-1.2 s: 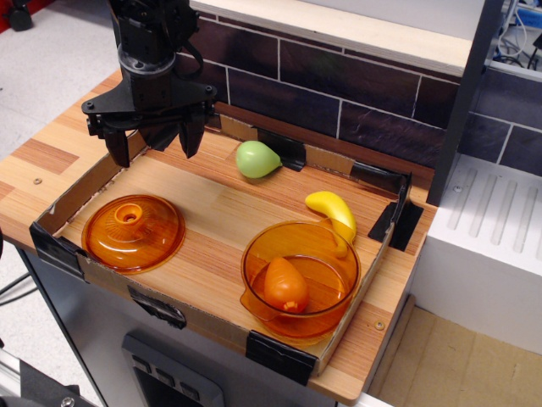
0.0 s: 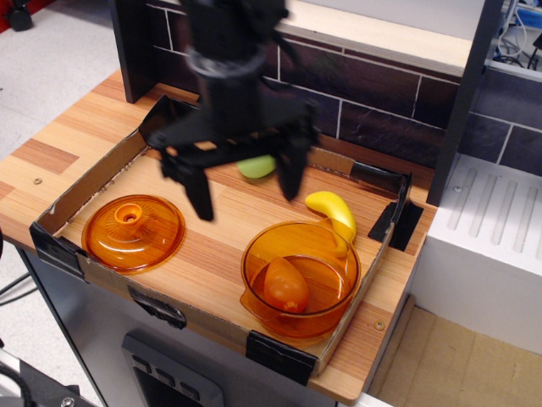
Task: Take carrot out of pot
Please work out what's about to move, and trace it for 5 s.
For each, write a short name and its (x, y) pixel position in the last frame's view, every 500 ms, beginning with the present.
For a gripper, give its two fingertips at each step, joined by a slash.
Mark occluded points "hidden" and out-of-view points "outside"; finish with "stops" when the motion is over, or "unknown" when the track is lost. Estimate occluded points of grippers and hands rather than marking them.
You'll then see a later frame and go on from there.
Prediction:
orange toy carrot: (285, 286) (285, 286) (285, 289) (286, 292) (293, 288) (293, 257) (265, 203) (210, 153) (186, 162) (182, 174) (178, 185)
transparent orange pot: (301, 281) (301, 281) (298, 283) (294, 288) stops
black robot gripper: (207, 220)/(290, 199) (251, 271)/(333, 253) (262, 303)/(340, 287) (260, 312)/(335, 297) (265, 315)/(330, 301) (268, 290)/(327, 275) (242, 238)/(300, 218) (193, 184)/(242, 163) (169, 187)/(214, 166) (159, 189)/(206, 164) (148, 191)/(197, 162)

